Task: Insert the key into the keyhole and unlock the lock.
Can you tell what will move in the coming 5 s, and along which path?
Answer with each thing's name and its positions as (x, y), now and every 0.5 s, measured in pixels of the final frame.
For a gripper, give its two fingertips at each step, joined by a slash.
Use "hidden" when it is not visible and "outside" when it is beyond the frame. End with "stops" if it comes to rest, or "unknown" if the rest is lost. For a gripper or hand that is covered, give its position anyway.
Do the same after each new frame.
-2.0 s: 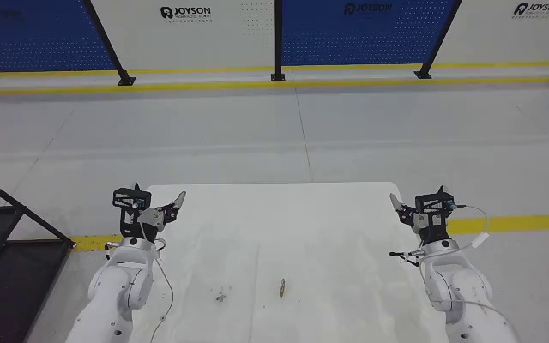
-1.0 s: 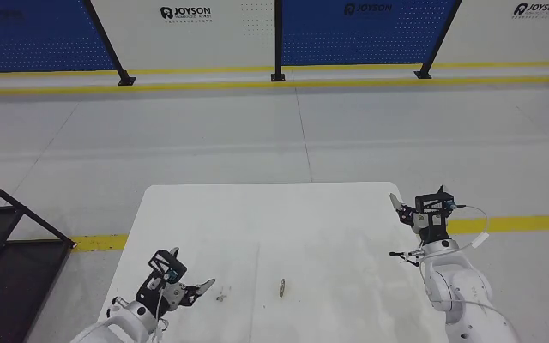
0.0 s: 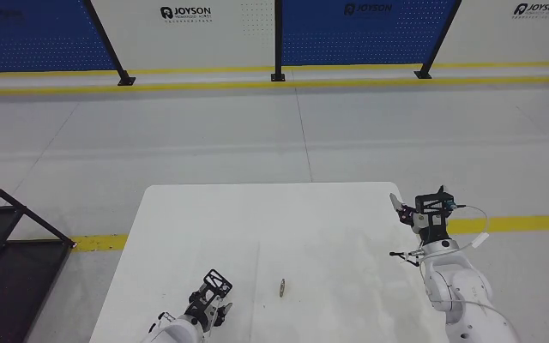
small silver key: (221, 298) hidden hidden hidden hidden hidden (214, 281) (209, 280) stops
robot's left gripper: (205, 283)/(234, 309) (214, 286)/(231, 301) (216, 289)/(227, 298) (216, 289)/(224, 296) (219, 292)/(220, 292) (221, 279)/(222, 279) (215, 279)/(215, 280) (210, 277)/(210, 278) stops
robot's right gripper: (389, 196)/(444, 190) (389, 196)/(444, 190) (389, 196)/(444, 190) (389, 196)/(444, 190) (389, 196)/(444, 190) (389, 196)/(444, 190) (380, 202)/(435, 192) (311, 289)/(349, 251) (270, 321)/(301, 277) (268, 317)/(301, 276) (265, 307)/(303, 273)

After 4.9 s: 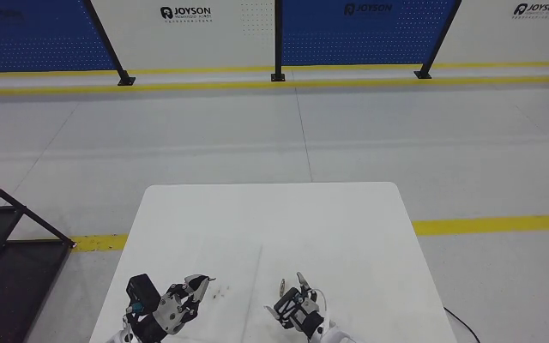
small silver key: (209, 280) (209, 280) (209, 280) (209, 280) (209, 280) (216, 275) (224, 270) (228, 268) (231, 268) (239, 266) (247, 261)
brass padlock: (282, 288) (282, 288) (283, 288) (283, 287) (278, 281) (278, 282) (279, 282) (279, 276) (280, 265) (277, 258) (277, 258)
robot's left gripper: (210, 277)/(210, 278) (210, 277)/(210, 278) (210, 277)/(210, 278) (210, 277)/(210, 278) (210, 277)/(210, 278) (219, 271)/(219, 272) (223, 265)/(223, 266) (224, 265)/(224, 265) (224, 262)/(224, 263) (234, 262)/(234, 263) (242, 254)/(242, 255)
robot's right gripper: (265, 310)/(301, 274) (266, 306)/(305, 275) (268, 298)/(294, 279) (277, 288)/(284, 283) (276, 279)/(277, 278) (275, 268)/(276, 267) (276, 279)/(276, 277) (274, 281)/(274, 280) (274, 264)/(274, 263) (272, 255)/(272, 253) (272, 255)/(272, 253)

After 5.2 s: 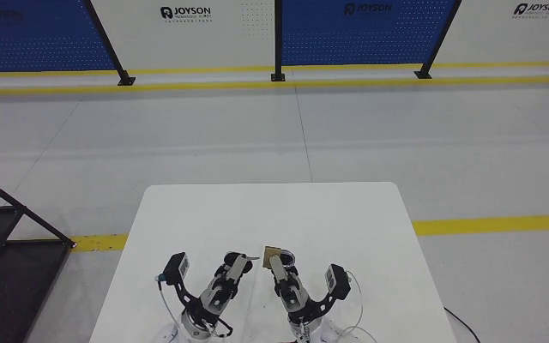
small silver key: (250, 259) (252, 257) (253, 256) (254, 256) (255, 256) (257, 254) (258, 255) (257, 257) (257, 258) (260, 256) (266, 259)
robot's left gripper: (245, 255)/(245, 255) (248, 254)/(248, 254) (248, 253)/(248, 253) (248, 253)/(248, 253) (250, 252)/(250, 253) (250, 248)/(249, 255) (245, 249)/(245, 255) (246, 254)/(246, 254) (250, 255)/(250, 256) (243, 250)/(243, 267) (241, 251)/(243, 290)

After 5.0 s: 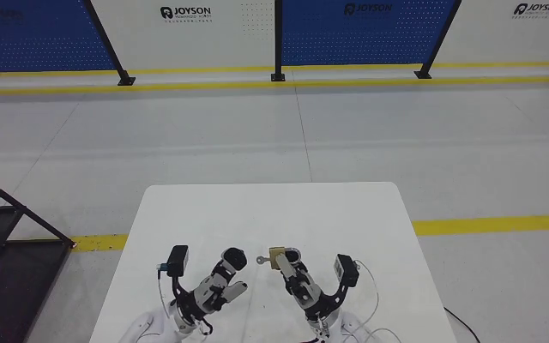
robot's left gripper: (241, 251)/(243, 290) (241, 250)/(243, 288) (250, 250)/(250, 269) (254, 255)/(254, 263) (256, 260)/(256, 260) (258, 262)/(258, 262) (260, 259)/(260, 260) (261, 260)/(261, 261) (262, 258)/(262, 258) (263, 259)/(263, 259) (263, 260)/(267, 266)

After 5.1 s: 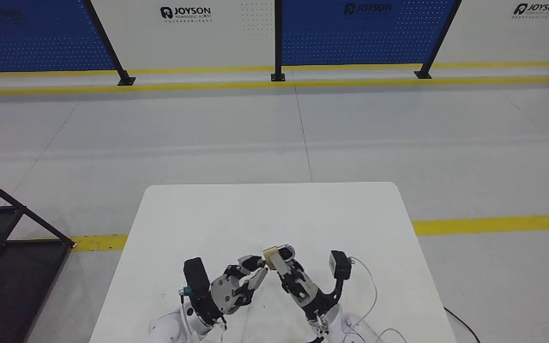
robot's left gripper: (260, 256)/(269, 272) (252, 261)/(255, 294) (253, 261)/(251, 298) (263, 260)/(261, 272) (264, 266)/(264, 267) stops

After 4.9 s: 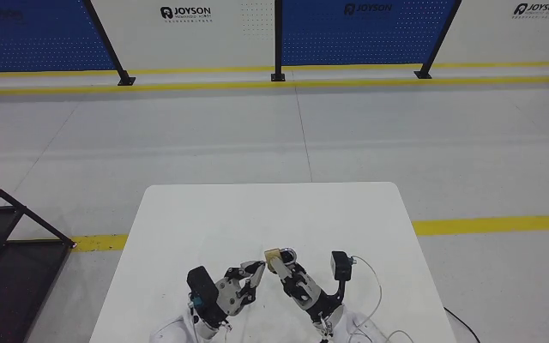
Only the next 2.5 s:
small silver key: (266, 262) (267, 262) (263, 264) (244, 282) (227, 293) (231, 291)
brass padlock: (279, 259) (281, 259) (275, 261) (250, 275) (232, 285) (236, 280)
robot's left gripper: (264, 262)/(265, 263) (264, 262)/(265, 263) (235, 251)/(258, 292) (180, 262)/(190, 299) stops
robot's right gripper: (271, 258)/(271, 257) (270, 259)/(270, 258) (273, 251)/(274, 251) (240, 281)/(240, 281) (220, 292)/(226, 288) (214, 293)/(246, 270)

